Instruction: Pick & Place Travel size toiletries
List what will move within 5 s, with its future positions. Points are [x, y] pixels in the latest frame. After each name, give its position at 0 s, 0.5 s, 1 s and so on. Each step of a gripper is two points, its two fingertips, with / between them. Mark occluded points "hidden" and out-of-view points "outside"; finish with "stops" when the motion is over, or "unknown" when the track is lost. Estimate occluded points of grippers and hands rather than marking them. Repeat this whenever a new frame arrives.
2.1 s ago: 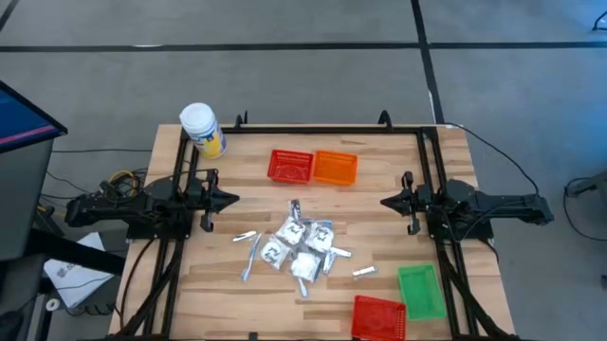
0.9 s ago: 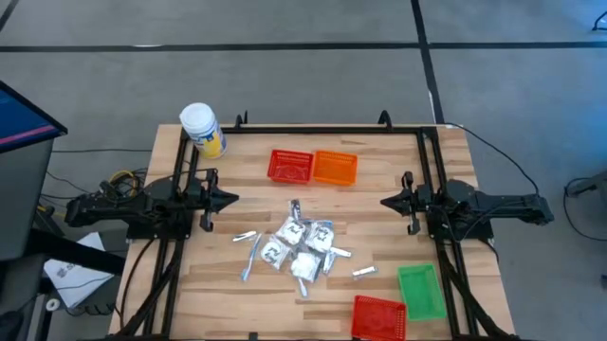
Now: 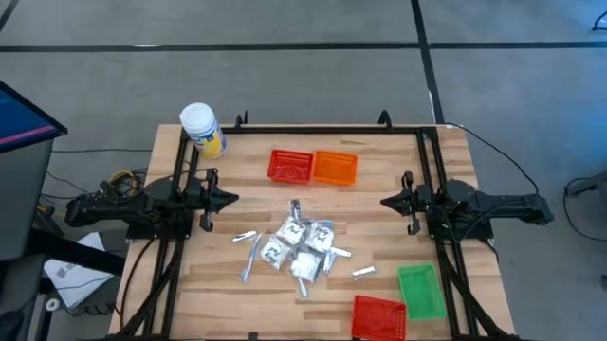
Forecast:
robot's left gripper: [239, 198]/[239, 198] [239, 198]/[239, 198] [235, 192]/[235, 192] [222, 184]/[222, 185] [212, 168]/[212, 169] [214, 167]/[214, 168] [186, 161]/[186, 161] [195, 165]/[194, 166] [194, 180]/[194, 181] [205, 182]/[205, 182] [210, 182]/[209, 183]
robot's right gripper: [381, 201]/[381, 201] [381, 201]/[381, 201] [381, 201]/[381, 201] [381, 201]/[381, 201] [381, 201]/[381, 201] [381, 201]/[381, 201] [381, 202]/[381, 202] [387, 193]/[387, 193] [402, 182]/[402, 182] [409, 188]/[409, 188] [409, 197]/[409, 197]

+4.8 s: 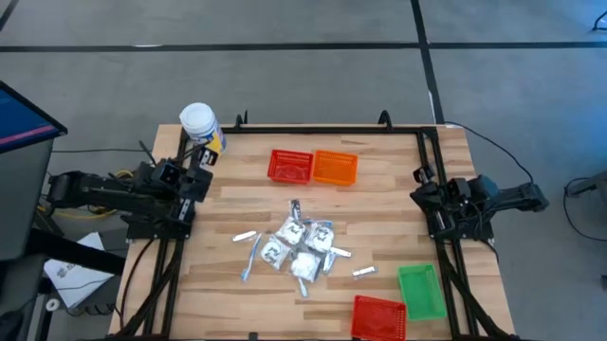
robot's left gripper: [210, 182]/[210, 183] [210, 182]/[209, 183] [210, 182]/[210, 183] [216, 183]/[216, 183] [229, 178]/[229, 179] [247, 179]/[247, 180] [247, 179]/[247, 180] [247, 179]/[247, 180] [246, 180]/[246, 180] [243, 195]/[243, 196] [270, 190]/[270, 190]
robot's right gripper: [410, 195]/[410, 195] [402, 198]/[402, 198] [389, 203]/[389, 203] [371, 209]/[371, 209] [356, 213]/[356, 213] [356, 218]/[356, 218] [356, 220]/[356, 220] [356, 220]/[356, 220] [359, 231]/[359, 231] [360, 244]/[360, 244] [351, 217]/[351, 217]

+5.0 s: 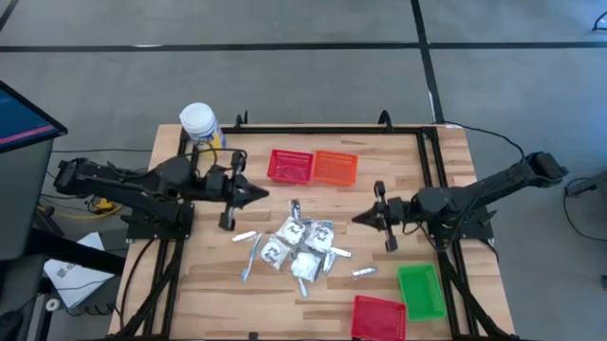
robot's left gripper: [270, 190]/[270, 190] [273, 201]/[273, 202] [288, 218]/[288, 218] [285, 234]/[285, 234] [277, 233]/[279, 239] [276, 232]/[278, 239] [272, 227]/[275, 234] [273, 224]/[278, 233] [273, 225]/[277, 234] [274, 223]/[278, 232] [278, 222]/[281, 232]
robot's right gripper: [351, 217]/[351, 217] [351, 183]/[351, 183] [351, 203]/[351, 203] [353, 210]/[353, 210] [354, 213]/[354, 213] [352, 218]/[351, 212] [343, 228]/[342, 221] [346, 237]/[344, 230] stops

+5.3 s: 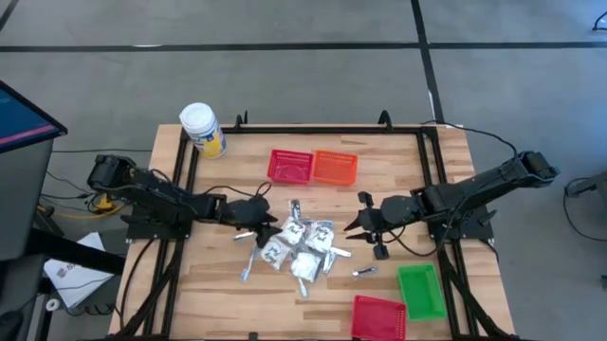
clear plastic bag with white contents: [291, 231] [291, 231] [293, 231] [296, 208] [299, 185] [315, 190] [318, 199] [318, 199] [318, 198] stops
robot's left gripper: [279, 218]/[283, 228] [280, 228]/[284, 237] [284, 230]/[285, 233] [286, 226]/[286, 226] [286, 186]/[286, 186] [306, 193]/[306, 193] stops
robot's right gripper: [346, 237]/[345, 231] [346, 238]/[345, 231] [346, 238]/[345, 231] [343, 231]/[342, 224] [343, 183]/[343, 176] [331, 185]/[332, 178] [340, 200]/[339, 184] [341, 204]/[338, 182] [340, 205]/[338, 185] [328, 207]/[327, 187] [327, 204]/[326, 187]

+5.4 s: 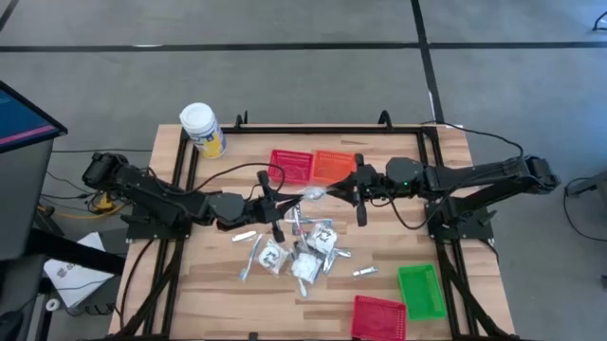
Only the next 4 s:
clear plastic bag with white contents: [315, 192] [323, 178] [329, 168] [331, 178] [333, 196] [331, 196] stops
robot's left gripper: [304, 196]/[304, 197] [285, 167]/[290, 175] [285, 167]/[294, 179] [299, 173]/[303, 185] [306, 186]/[306, 200] [315, 187]/[314, 202] [320, 184]/[320, 199] [320, 193]/[320, 194] [319, 191]/[319, 191]
robot's right gripper: [326, 191]/[326, 189] [332, 180]/[332, 180] [342, 163]/[342, 163] [341, 177]/[341, 177] [341, 194]/[341, 194] stops

